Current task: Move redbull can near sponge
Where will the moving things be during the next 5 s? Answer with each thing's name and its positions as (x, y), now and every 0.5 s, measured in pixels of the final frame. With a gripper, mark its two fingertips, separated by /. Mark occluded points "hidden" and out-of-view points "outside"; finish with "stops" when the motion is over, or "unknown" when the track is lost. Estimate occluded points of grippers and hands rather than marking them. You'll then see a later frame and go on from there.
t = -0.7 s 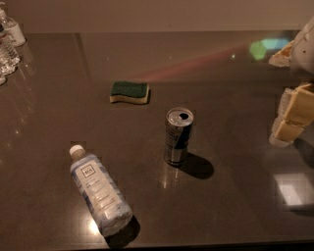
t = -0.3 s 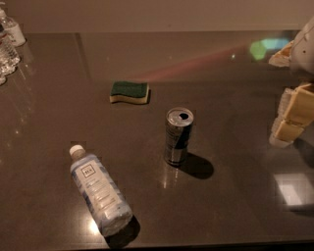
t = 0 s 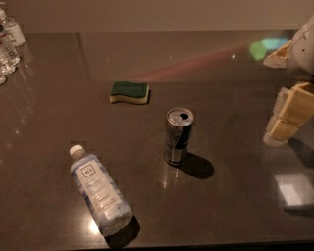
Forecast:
redbull can: (178, 136) (178, 136) (178, 136) (178, 136) (178, 136) (178, 136) (178, 136) (178, 123) (177, 110) (175, 99) (169, 92)
robot gripper: (264, 63)/(268, 143) (243, 67)/(245, 143) (223, 73)/(226, 148) (204, 80)/(208, 154) (185, 87)/(190, 161) (174, 95)/(179, 159) (165, 111)/(167, 145) (165, 100)/(166, 127) (165, 88)/(166, 110) (164, 79)/(163, 96) (158, 73)/(157, 88)

